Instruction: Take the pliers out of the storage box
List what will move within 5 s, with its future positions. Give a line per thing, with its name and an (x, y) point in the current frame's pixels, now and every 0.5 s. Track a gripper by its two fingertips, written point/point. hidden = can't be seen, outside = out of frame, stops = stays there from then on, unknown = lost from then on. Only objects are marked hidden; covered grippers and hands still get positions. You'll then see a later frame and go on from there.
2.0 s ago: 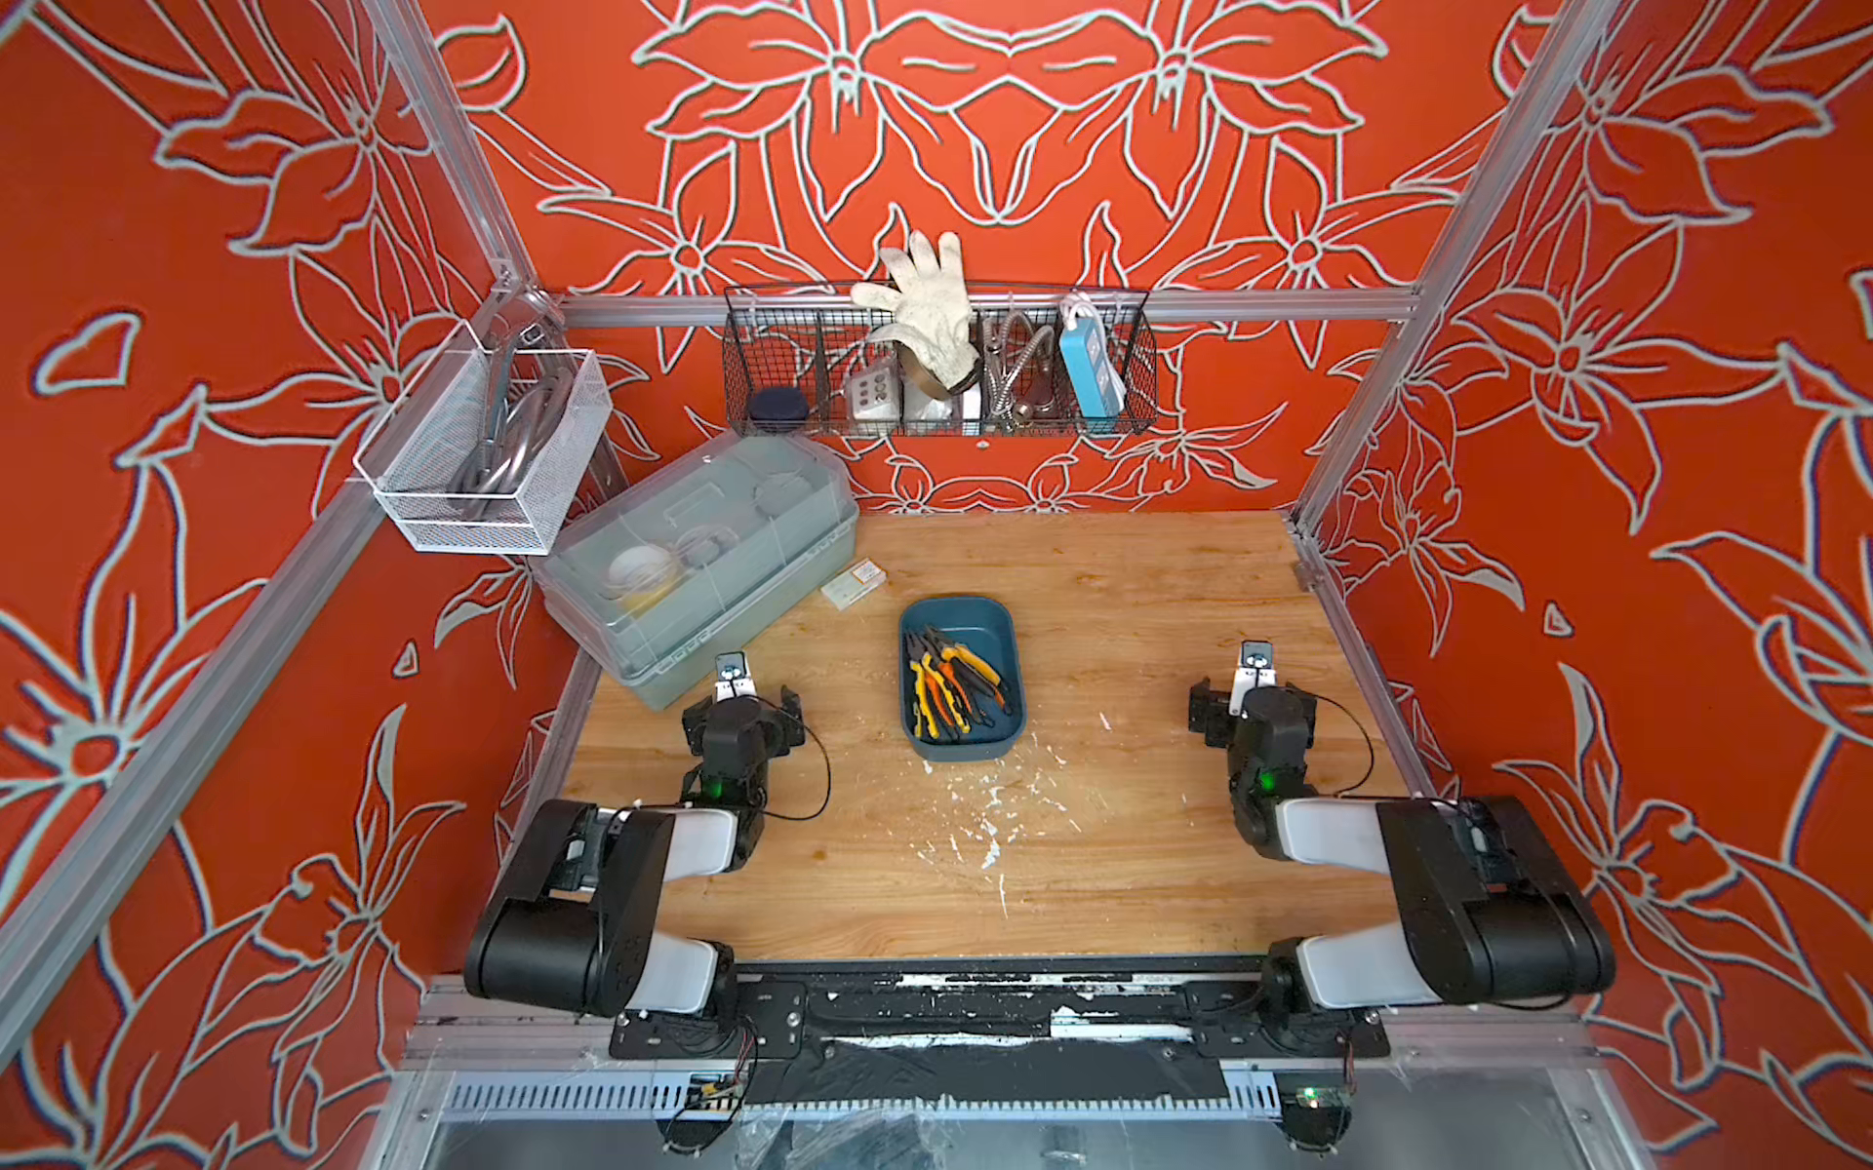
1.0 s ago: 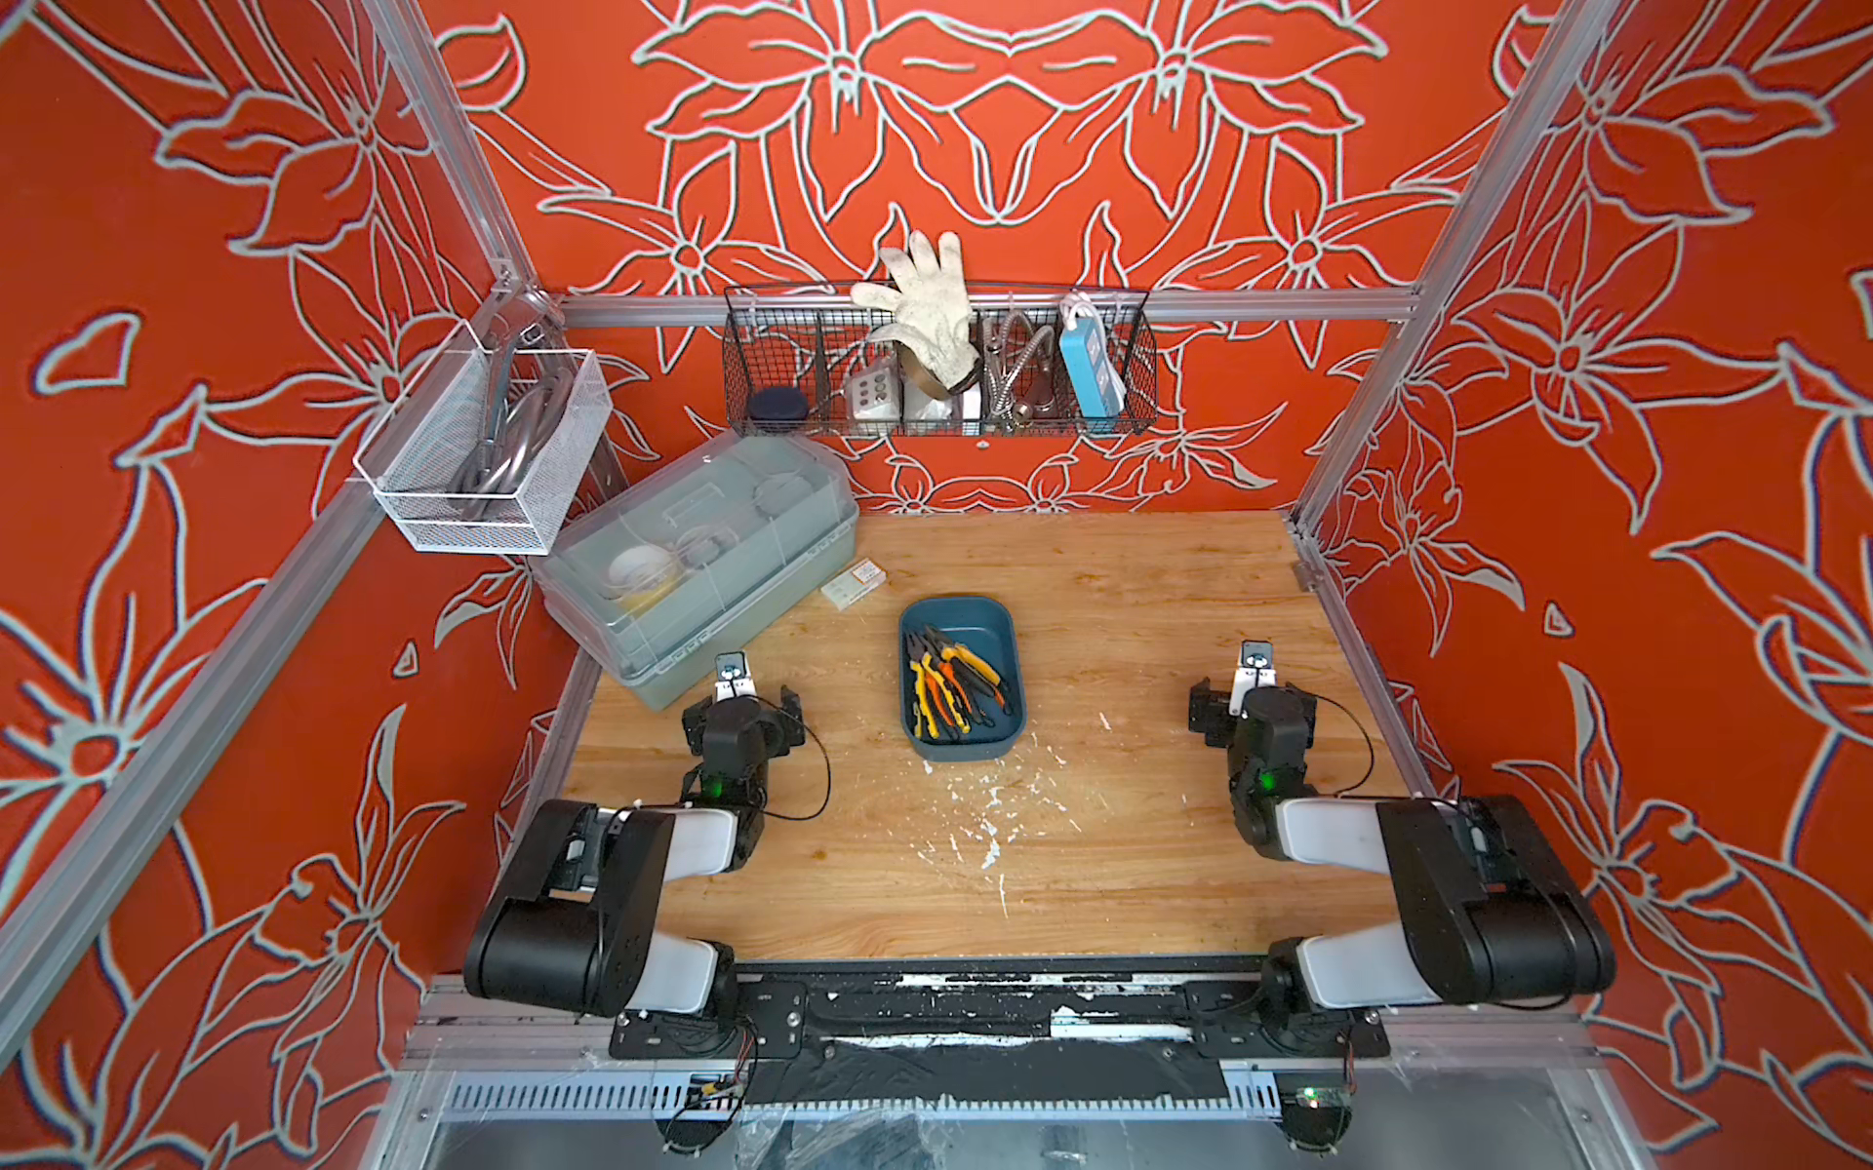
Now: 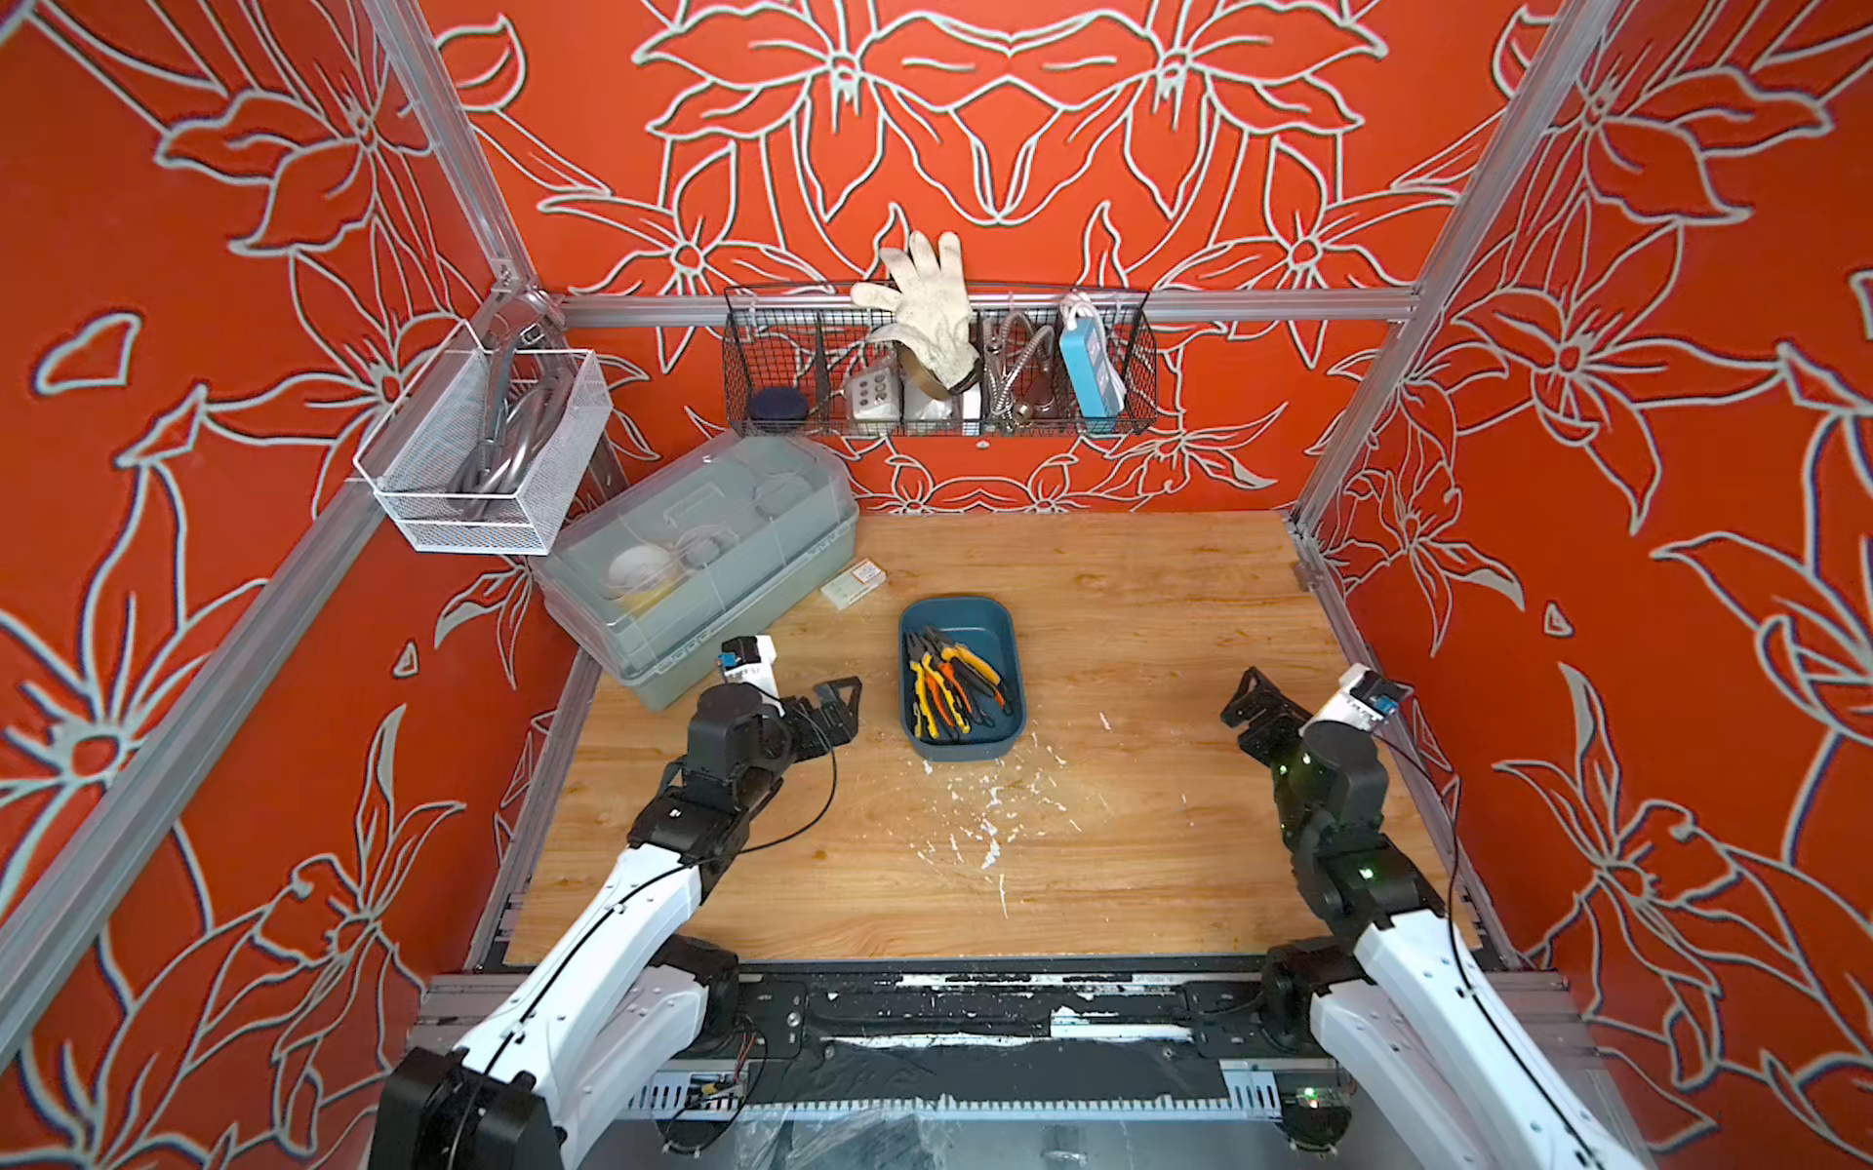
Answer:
yellow-handled pliers: (931, 690) (931, 690) (931, 690) (931, 690) (931, 690) (931, 690) (933, 690) (943, 687) (968, 683) (1050, 678) (1074, 670)
robot's left gripper: (800, 702)/(857, 683) (792, 737)/(854, 715) (792, 767)/(847, 736) (860, 757)/(905, 741) stops
robot's right gripper: (1249, 671)/(1314, 713) (1117, 668)/(1187, 683) (1092, 690)/(1155, 693) (1014, 667)/(1059, 654) (941, 682)/(971, 666) (940, 699)/(964, 685) (939, 697)/(956, 685) (951, 690)/(958, 686) (994, 644)/(1003, 640) (1128, 684)/(1136, 684) (1082, 673)/(1090, 672)

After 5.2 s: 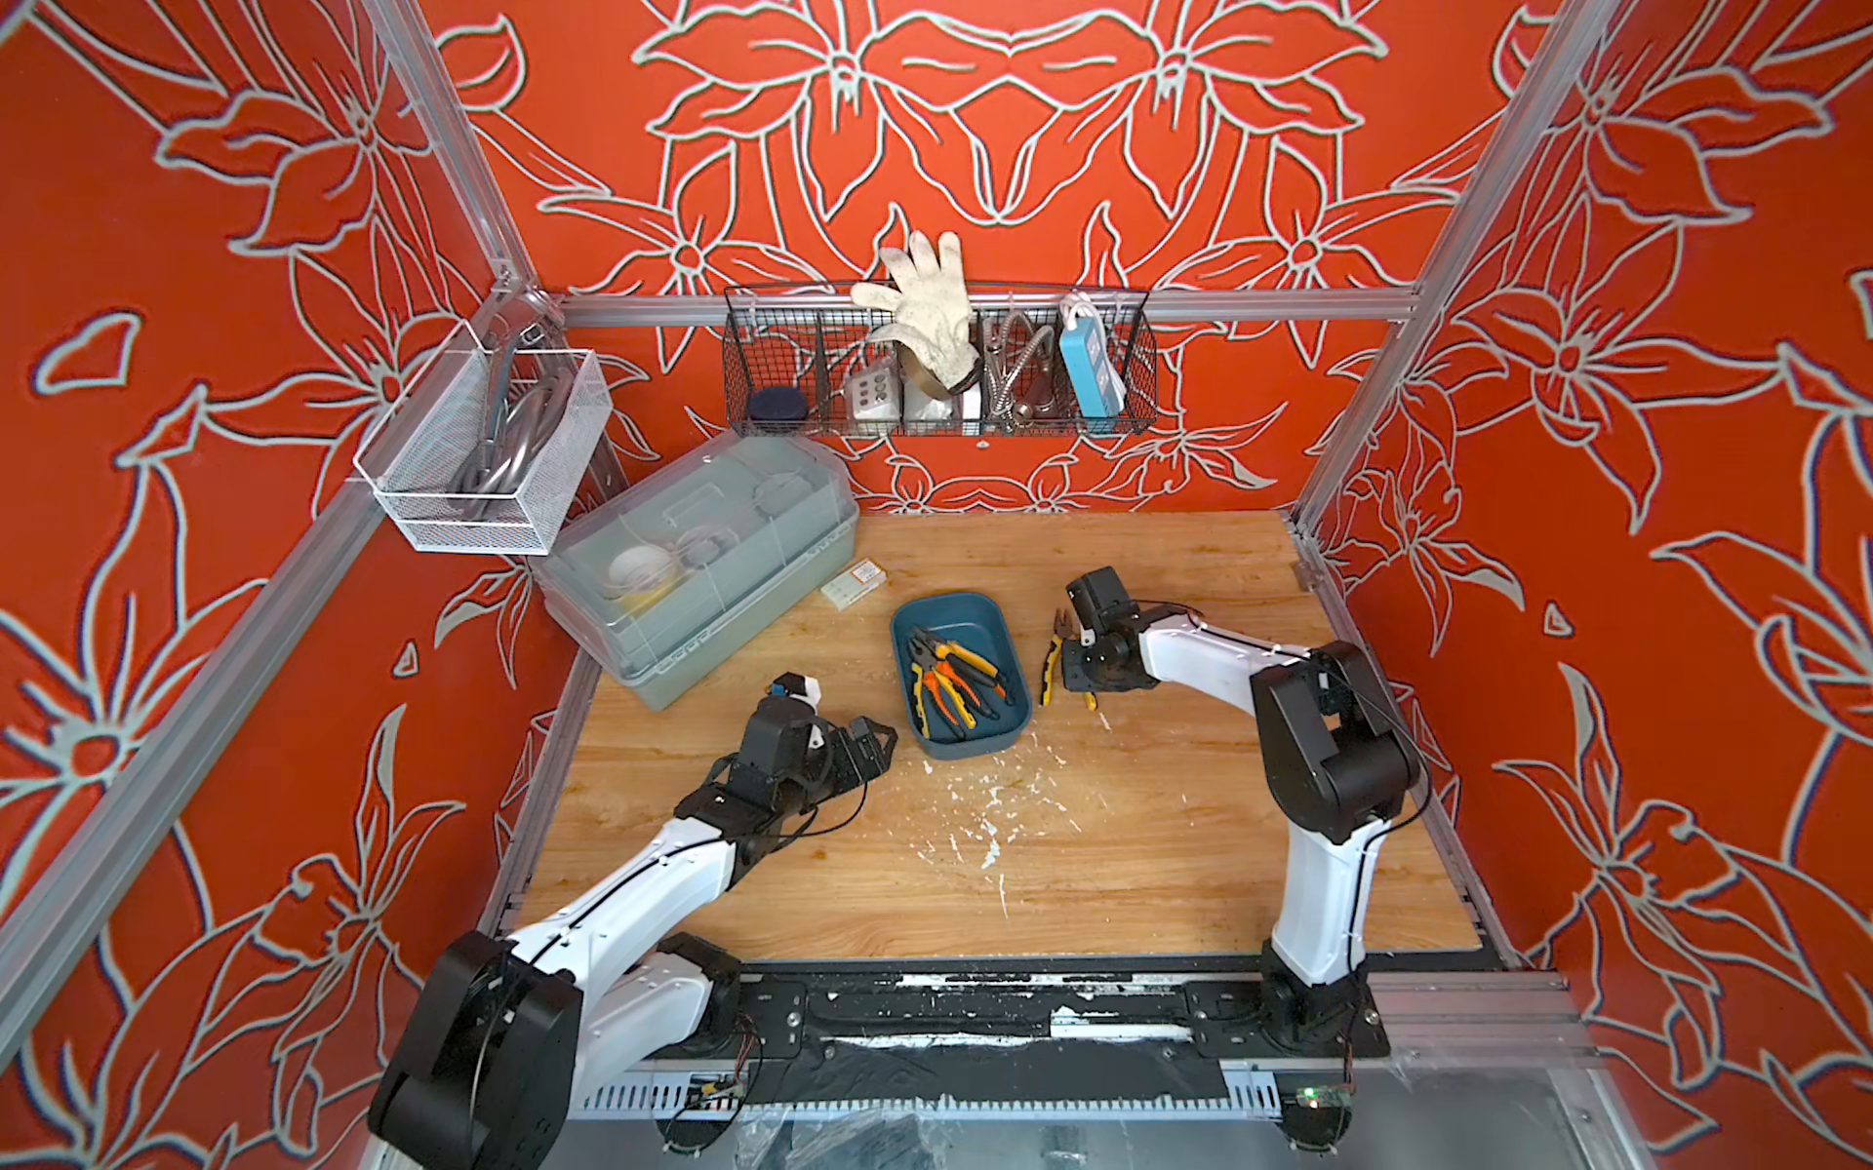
robot's left gripper: (847, 761)/(894, 736) (847, 762)/(895, 738) (838, 765)/(889, 739) (835, 763)/(886, 737) (826, 754)/(876, 729) (799, 750)/(851, 725) (869, 696)/(922, 665) (934, 698)/(967, 685) (940, 701)/(965, 692) (936, 699)/(958, 691) (942, 702)/(950, 699)
robot's right gripper: (1080, 674)/(1089, 673) (1077, 676)/(1092, 675) (1047, 666)/(1070, 665) (1013, 693)/(1035, 689) (1005, 698)/(1026, 694) (1042, 703)/(1067, 698) (1103, 699)/(1129, 698) stops

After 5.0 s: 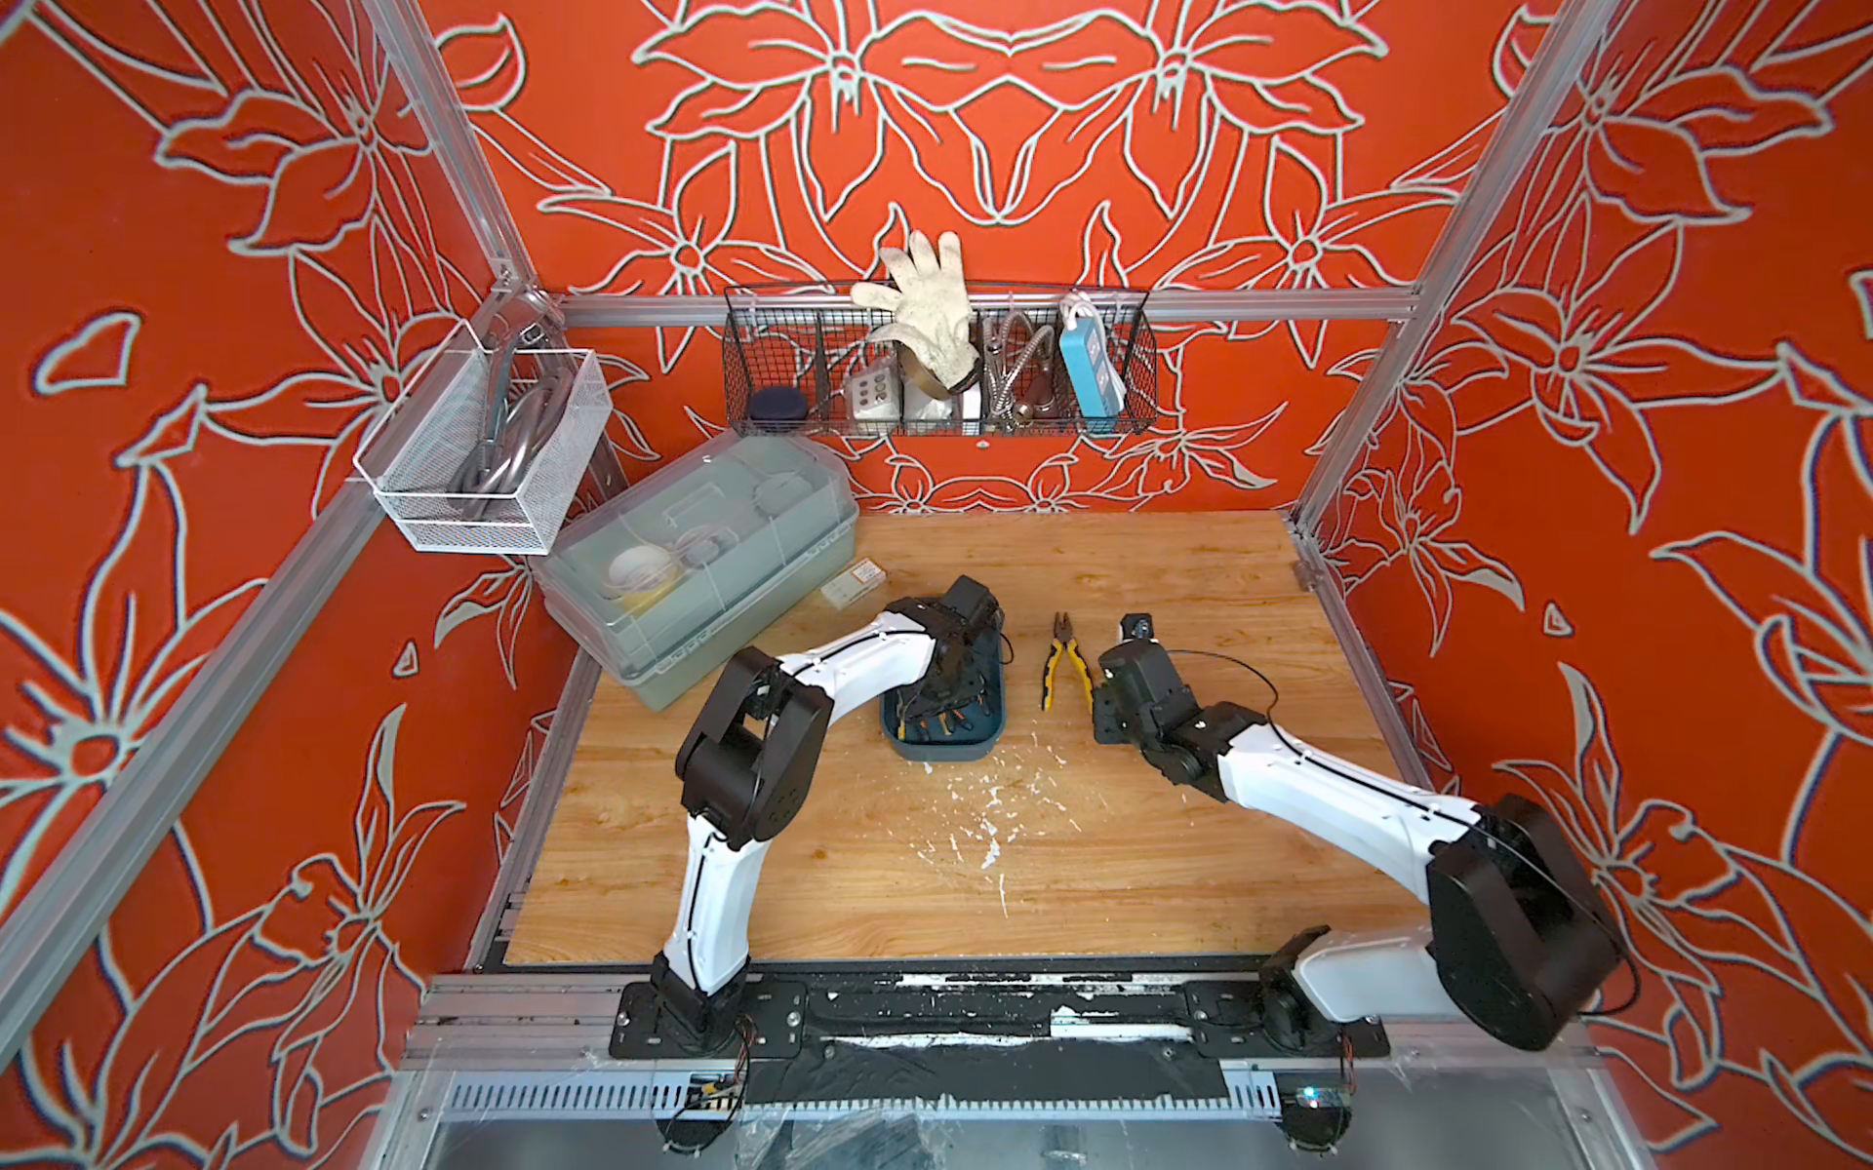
orange-handled pliers: (931, 684) (931, 684) (958, 714) (975, 728) (978, 728) (981, 729) (1004, 726) (1067, 709) (1129, 693) (1140, 674) (1123, 667)
robot's left gripper: (941, 702)/(949, 700) (940, 690)/(949, 688) (966, 724)/(974, 724) (982, 746)/(991, 746) (986, 745)/(994, 746) (990, 753)/(998, 754) (991, 750)/(1000, 751) (948, 714)/(1004, 712) (878, 754)/(923, 735) stops
robot's right gripper: (1108, 696)/(1131, 695) (1106, 693)/(1128, 693) (1040, 684)/(1060, 690) (1001, 676)/(1020, 687) (987, 681)/(1009, 695) (970, 681)/(991, 695) (971, 679)/(975, 682) (1004, 667)/(1009, 670) (1144, 645)/(1151, 648) (1144, 627)/(1152, 629) (1112, 629)/(1119, 632)

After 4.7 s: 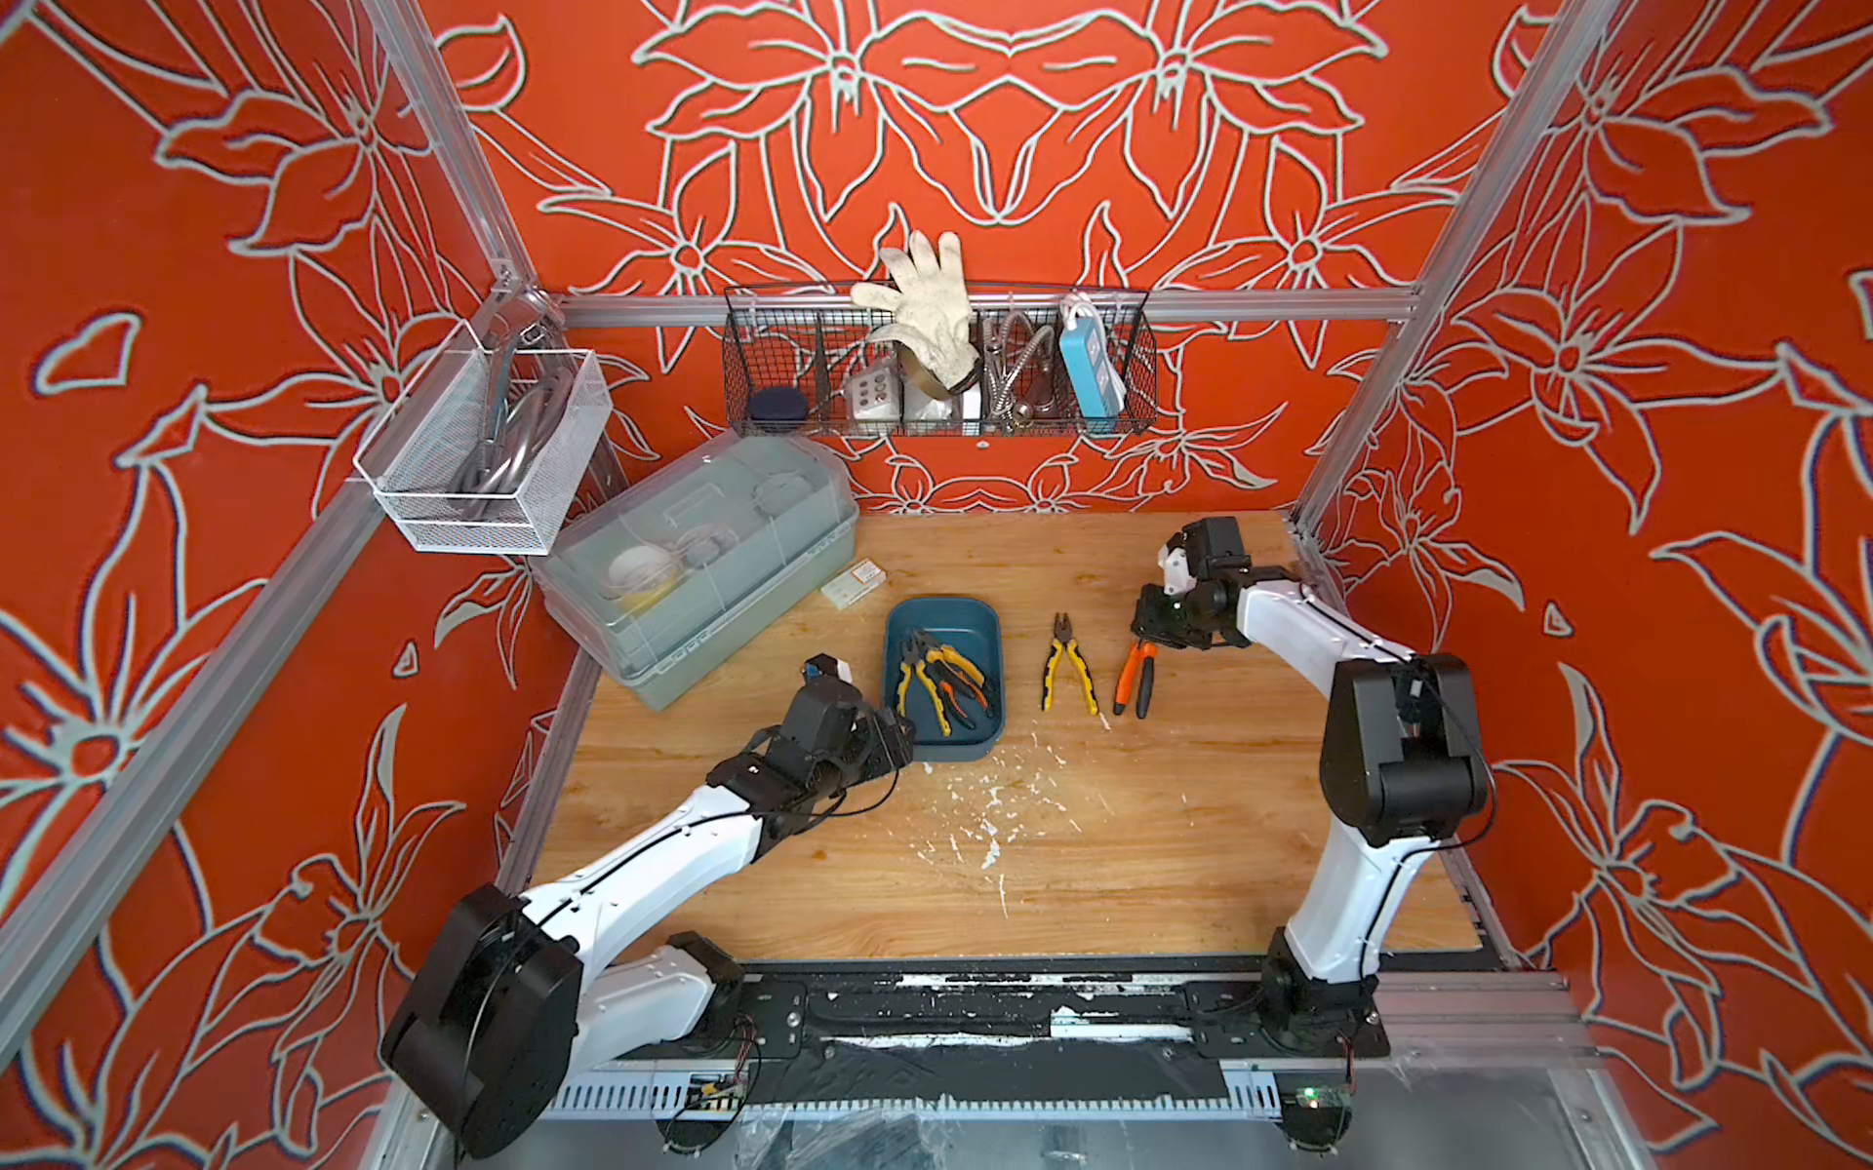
robot's left gripper: (868, 745)/(912, 728) (867, 745)/(911, 729) (868, 745)/(912, 729) (868, 745)/(912, 730) (866, 743)/(911, 729) (877, 699)/(923, 686) (936, 668)/(972, 653) (933, 681)/(959, 673) (941, 682)/(964, 676) (951, 689)/(960, 686) (937, 700)/(945, 697)
robot's right gripper: (1133, 626)/(1140, 628) (1104, 630)/(1110, 633) (1093, 630)/(1104, 635) (1098, 631)/(1115, 638) (1123, 648)/(1145, 656) (1096, 697)/(1128, 703) stops

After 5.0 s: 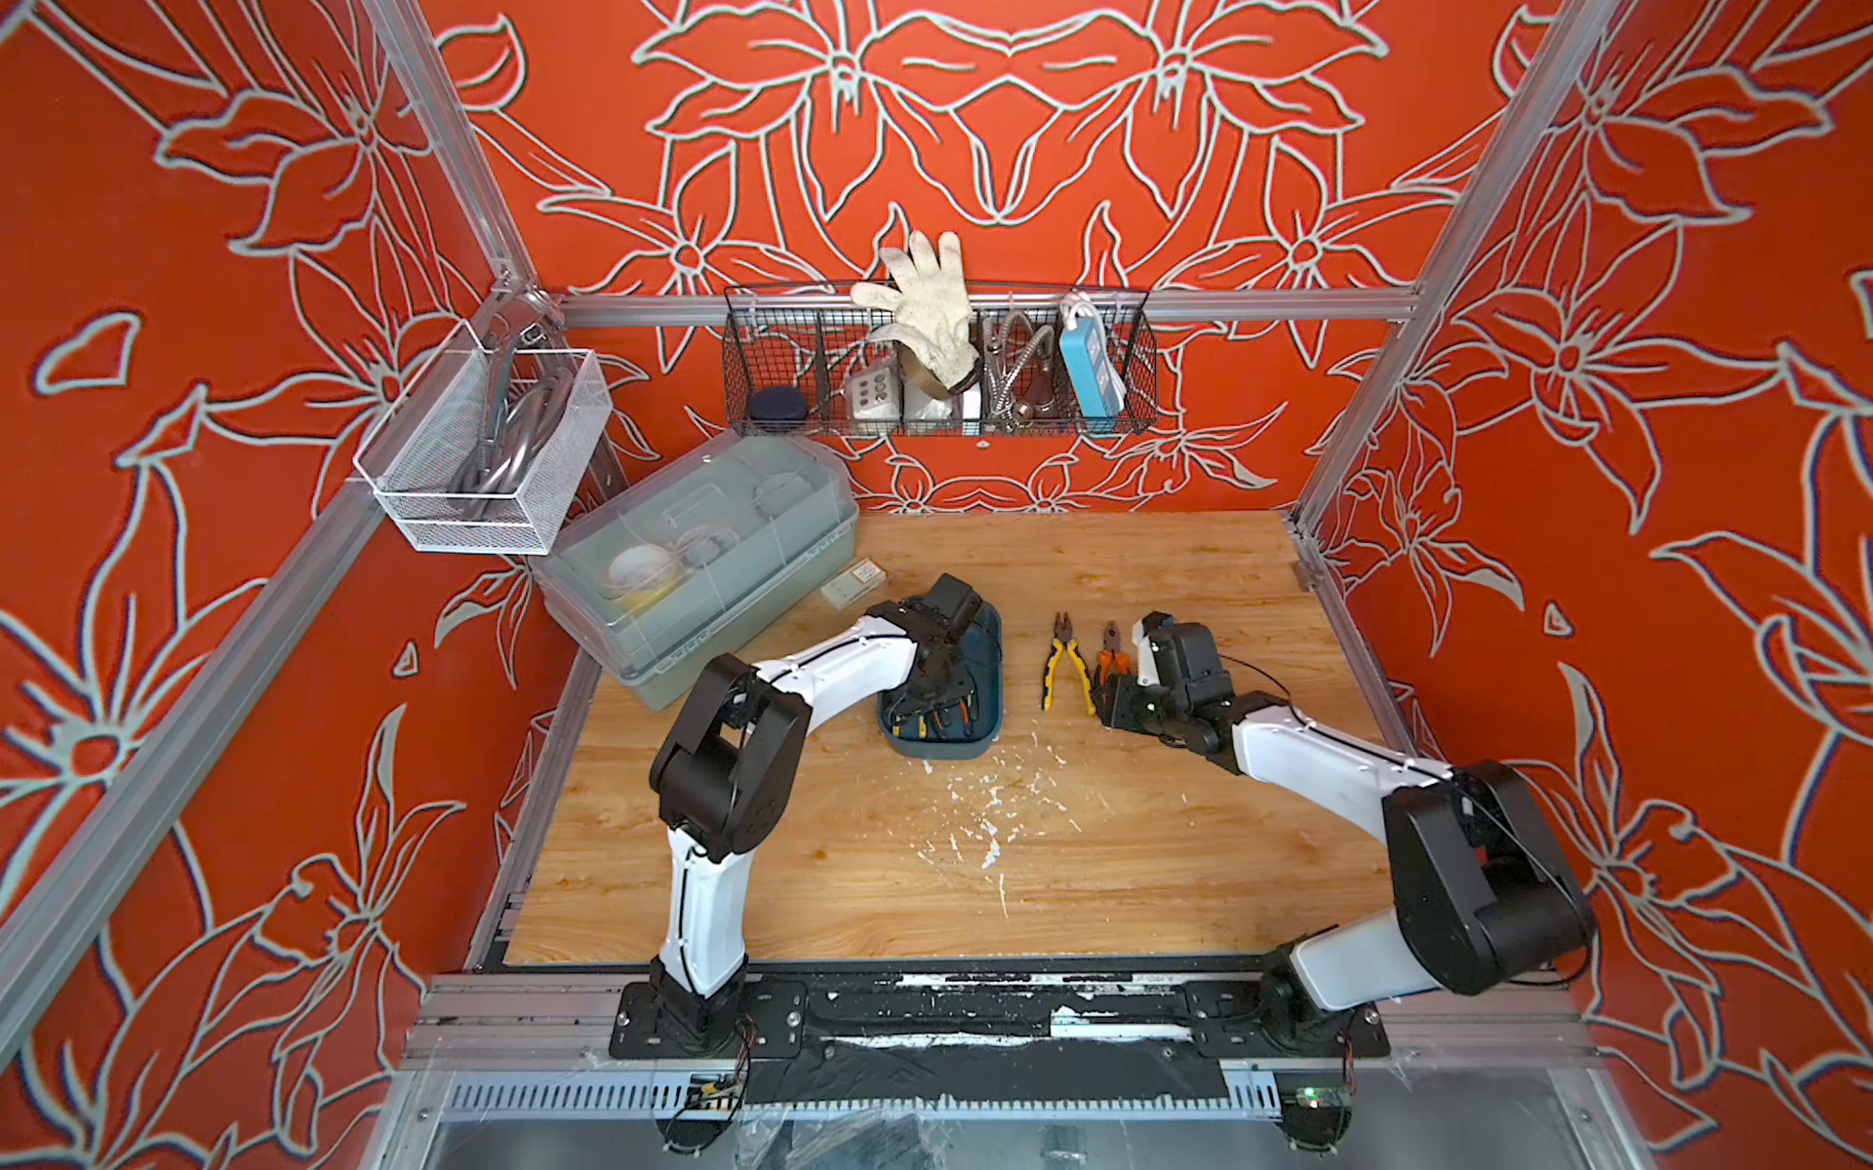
amber and black combination pliers: (957, 682) (959, 684) (956, 704) (974, 720) (982, 723) (987, 726) (989, 731) (989, 731) (989, 732) (1019, 722) (1102, 693)
robot's left gripper: (937, 700)/(945, 697) (943, 693)/(951, 691) (942, 729)/(950, 727) (952, 749)/(960, 749) (961, 754)/(969, 754) (967, 754)/(974, 754) (970, 757)/(978, 757) (970, 757)/(978, 757) (969, 756)/(976, 756) (966, 760)/(976, 760) (951, 730)/(995, 732)
robot's right gripper: (1094, 697)/(1121, 703) (1089, 693)/(1116, 698) (1087, 692)/(1113, 697) (1087, 690)/(1113, 696) (1062, 691)/(1085, 699) (1023, 685)/(1044, 695) (980, 684)/(1002, 691) (975, 691)/(991, 696) (977, 693)/(989, 697) (982, 696)/(988, 698) (1062, 672)/(1068, 674)

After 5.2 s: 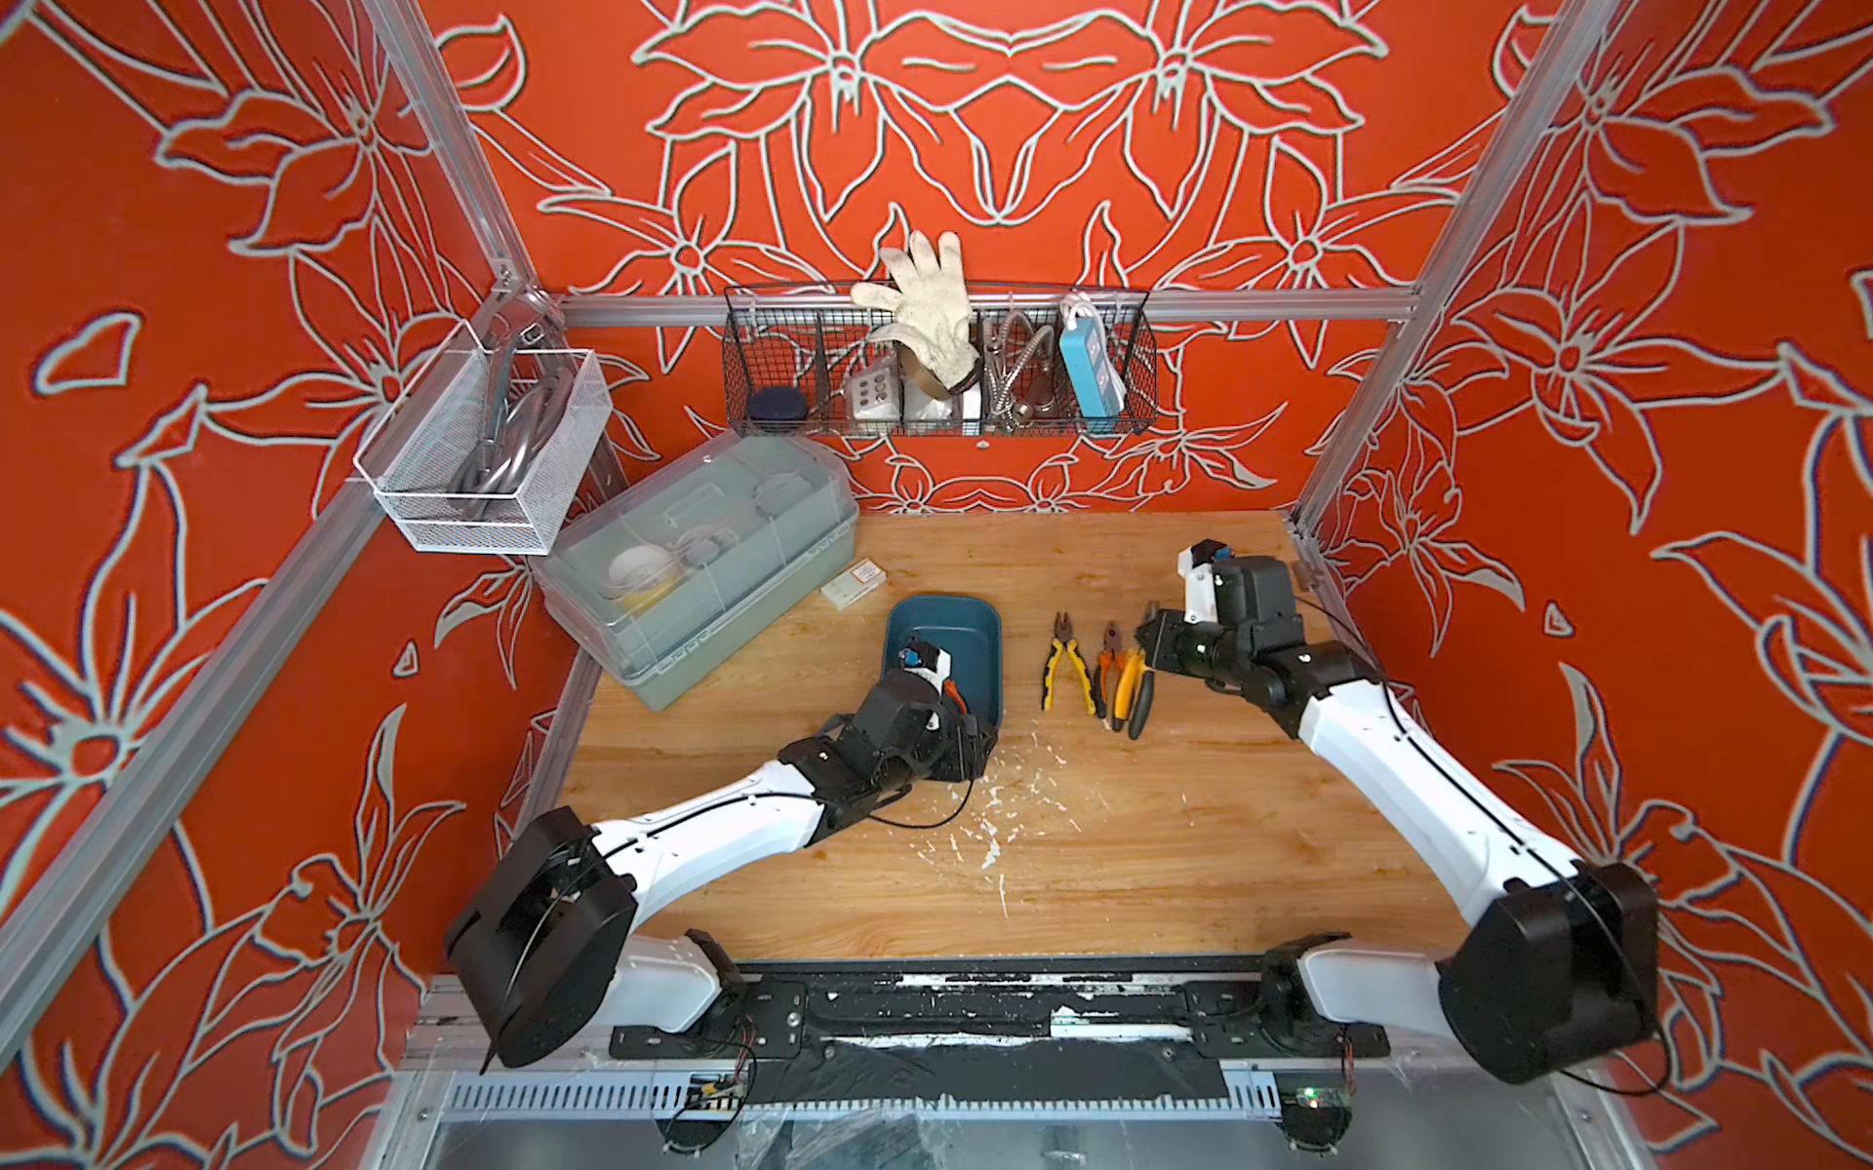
amber and black combination pliers: (1135, 682) (1172, 672) (1162, 663) (1150, 658) (1151, 667) stops
robot's left gripper: (952, 734)/(995, 735) (957, 741)/(998, 742) (964, 741)/(1005, 743) (970, 741)/(1011, 742) (970, 743)/(1010, 744) (970, 744)/(1010, 745) (970, 744)/(1010, 745) (955, 734)/(997, 733) (914, 719)/(955, 711) (919, 675)/(946, 675) (898, 684)/(923, 688)
robot's right gripper: (1137, 633)/(1145, 635) (1180, 632)/(1188, 634) (1160, 631)/(1167, 634) (1144, 626)/(1151, 629) (1139, 635)/(1156, 642) (1132, 643)/(1149, 651) (1124, 642)/(1142, 650) (1150, 644)/(1171, 653) (1126, 702)/(1147, 707) (1129, 684)/(1151, 688) (1130, 684)/(1150, 688)

